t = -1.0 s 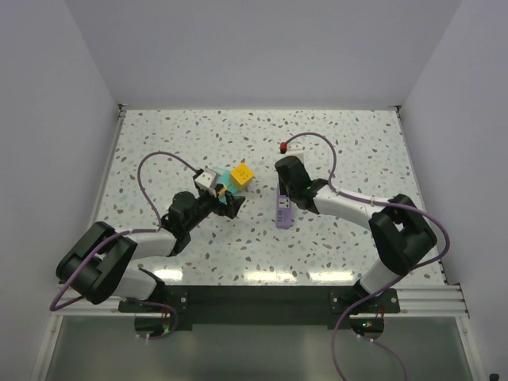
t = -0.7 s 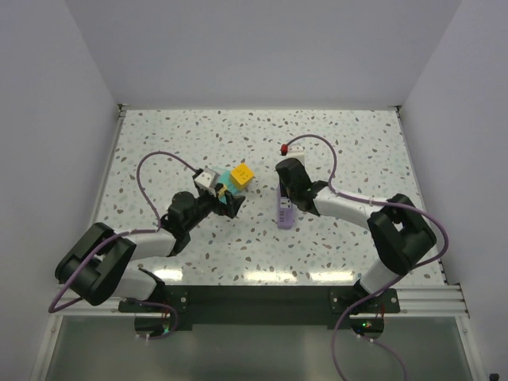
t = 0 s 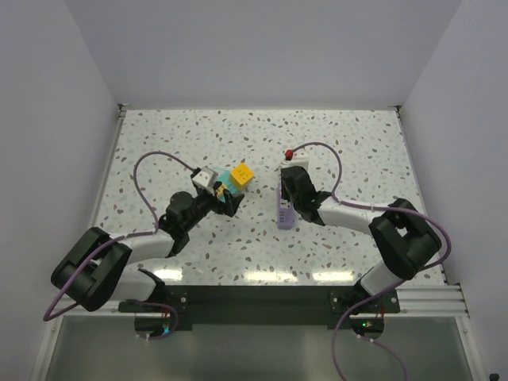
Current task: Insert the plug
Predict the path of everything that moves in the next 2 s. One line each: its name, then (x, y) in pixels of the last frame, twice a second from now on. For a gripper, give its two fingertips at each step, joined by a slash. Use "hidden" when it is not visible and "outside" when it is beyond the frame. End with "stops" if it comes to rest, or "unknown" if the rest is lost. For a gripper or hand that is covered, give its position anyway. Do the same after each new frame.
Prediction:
robot's left gripper: (222, 183)/(243, 194) (219, 181)/(241, 192) (216, 181)/(238, 192) (202, 173)/(227, 178) (171, 173)/(199, 169)
robot's right gripper: (285, 186)/(293, 185) (281, 187)/(289, 186) (279, 188)/(287, 187) (268, 193)/(293, 185) (303, 167)/(331, 165)

